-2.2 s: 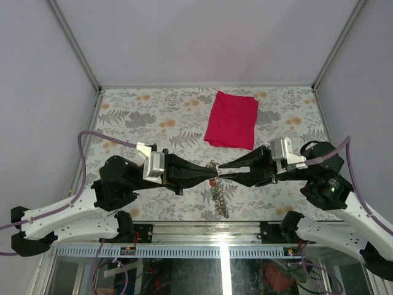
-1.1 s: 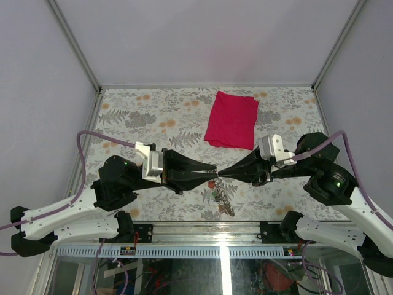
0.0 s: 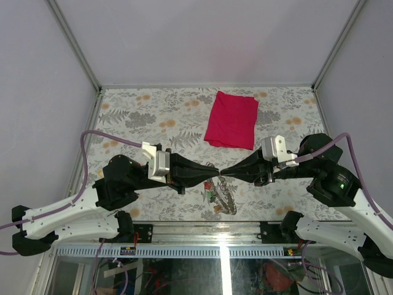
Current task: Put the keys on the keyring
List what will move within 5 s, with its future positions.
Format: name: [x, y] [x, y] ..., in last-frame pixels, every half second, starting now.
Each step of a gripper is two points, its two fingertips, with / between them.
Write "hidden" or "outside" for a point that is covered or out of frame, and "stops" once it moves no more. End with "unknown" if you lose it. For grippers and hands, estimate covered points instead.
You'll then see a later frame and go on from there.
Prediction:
large metal keyring with tagged keys: [221, 191] [221, 190] [219, 189] [218, 190] [217, 190] [216, 189] [219, 186] [223, 184] [224, 186] [226, 184] [223, 183]
robot's left gripper: [221, 172]/[221, 173] [222, 173]/[222, 174] [221, 174]/[221, 174] [220, 175]/[220, 176] [220, 175]/[220, 176] [218, 171]/[219, 177] [207, 155]/[214, 170] [195, 165]/[213, 178] [184, 166]/[206, 169] [152, 159]/[173, 150] [128, 169]/[145, 155]
robot's right gripper: [220, 172]/[220, 172] [220, 171]/[219, 169] [221, 173]/[221, 166] [220, 174]/[220, 166] [217, 173]/[217, 170] [217, 173]/[217, 173] [221, 167]/[221, 167] [227, 170]/[227, 170] [232, 174]/[232, 174] [232, 173]/[232, 173] [227, 171]/[227, 171]

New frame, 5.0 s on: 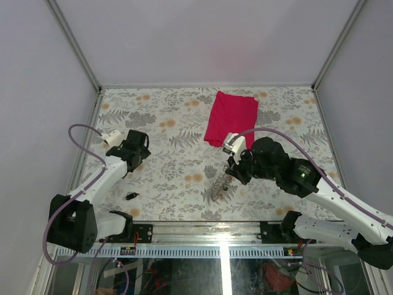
robot's left gripper: [125, 170]/[141, 155] [99, 178]/[109, 160] [98, 177]/[105, 165] [101, 176]/[105, 169] [103, 174]/[104, 172] [107, 166]/[107, 165] [141, 135]/[142, 134] [114, 156]/[123, 147] [103, 176]/[110, 165] [102, 177]/[107, 169] [105, 174]/[106, 172]
robot's right gripper: [226, 171]/[226, 171] [223, 174]/[223, 174] [223, 175]/[223, 175] [223, 175]/[223, 175] [223, 175]/[223, 175] [225, 174]/[225, 174] [233, 161]/[233, 161] [229, 165]/[229, 165] [224, 168]/[224, 168] stops

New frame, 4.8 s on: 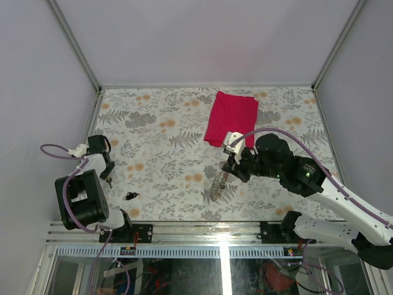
large metal keyring with tagged keys: [219, 182] [219, 182] [218, 181] [215, 180] [213, 181] [213, 181] [213, 181] [213, 181] [217, 179] [229, 178] [220, 176]
key with yellow tag: [107, 180] [107, 180] [107, 180] [107, 181] [107, 182] [107, 182] [107, 182] [107, 182] hidden [212, 119] [204, 124]
robot's left gripper: [104, 175]/[106, 171] [105, 172]/[105, 172] [103, 167]/[108, 159] [105, 179]/[110, 170] [100, 174]/[104, 166] [102, 185]/[105, 177] [103, 182]/[104, 180] [104, 178]/[104, 177] [147, 138]/[147, 137] [215, 113]/[216, 113] [202, 118]/[202, 118]
robot's right gripper: [223, 168]/[223, 168] [223, 168]/[223, 168] [223, 168]/[223, 168] [219, 165]/[219, 165] [217, 167]/[217, 167] [217, 167]/[217, 167] [217, 167]/[217, 167] [217, 167]/[217, 167] [222, 163]/[222, 163] [234, 162]/[234, 162] [225, 163]/[225, 163]

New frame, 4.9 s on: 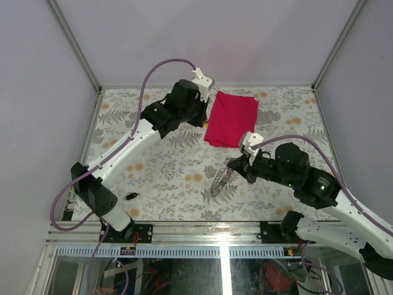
large metal keyring with tagged keys: [222, 177] [207, 175] [206, 178] [211, 153] [212, 149] [211, 151] [211, 154] [211, 160] [211, 163] [210, 160] [211, 156]
key with yellow tag: [206, 124] [194, 125] [206, 122] [207, 116] [208, 119] [208, 124] [208, 130] [208, 133] stops
robot's left gripper: [204, 117]/[204, 117] [190, 114]/[191, 114] [207, 119]/[207, 119] [209, 111]/[209, 111] [204, 119]/[204, 119] [206, 116]/[206, 117] [207, 126]/[207, 126] [207, 129]/[207, 129] stops
robot's right gripper: [228, 164]/[228, 164] [210, 155]/[210, 155] [209, 163]/[209, 163] [213, 137]/[213, 137] [215, 141]/[215, 141] [215, 135]/[215, 135] [216, 132]/[216, 132] [216, 132]/[216, 132] [215, 130]/[215, 130] stops

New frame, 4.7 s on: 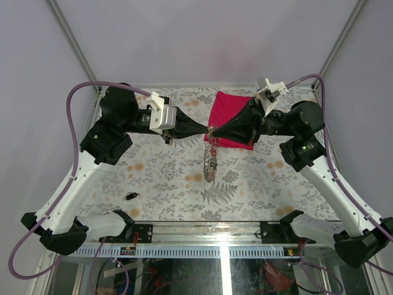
large metal keyring with tagged keys: [211, 154] [211, 158] [212, 156] [214, 152] [213, 146] [216, 152] [218, 157] [217, 153] [216, 149] stops
key with yellow tag: [210, 132] [210, 133] [210, 134] [210, 133] [211, 131] [214, 134] [216, 136] [216, 135] stops
robot's left gripper: [209, 131]/[209, 131] [209, 131]/[209, 131] [209, 131]/[209, 131] [209, 130]/[209, 130] [209, 127]/[209, 127] [208, 121]/[207, 139] [210, 119]/[211, 132] [210, 119]/[211, 129] [215, 122]/[215, 130] [219, 127]/[219, 129] [219, 128]/[219, 128]
robot's right gripper: [213, 132]/[213, 132] [213, 131]/[213, 131] [213, 128]/[213, 128] [213, 123]/[213, 123] [215, 118]/[215, 118] [216, 117]/[216, 117] [220, 125]/[220, 125] [220, 126]/[220, 126] stops

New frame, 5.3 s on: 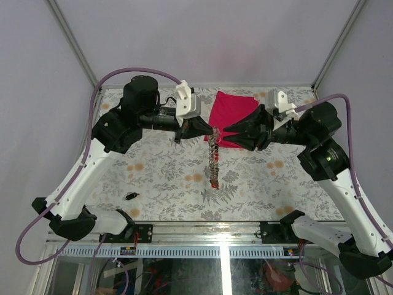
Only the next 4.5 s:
key with yellow tag: [214, 139] [210, 145] [208, 148] [207, 148] [210, 148] [215, 145] [214, 146] [214, 145] [214, 145] [216, 142]
robot's left gripper: [214, 131]/[214, 132] [211, 142]/[211, 142] [212, 141]/[212, 142] [212, 142]/[212, 143] [208, 138]/[209, 144] [209, 138]/[210, 145] [212, 140]/[212, 144] [213, 139]/[213, 145] [213, 141]/[213, 142] [214, 140]/[214, 141]
robot's right gripper: [223, 137]/[224, 129] [217, 141]/[217, 132] [215, 144]/[214, 135] [212, 141]/[212, 141] [212, 141]/[212, 141] [216, 140]/[216, 140] [216, 139]/[216, 139] [216, 140]/[216, 140] [217, 140]/[217, 140] [217, 134]/[217, 134]

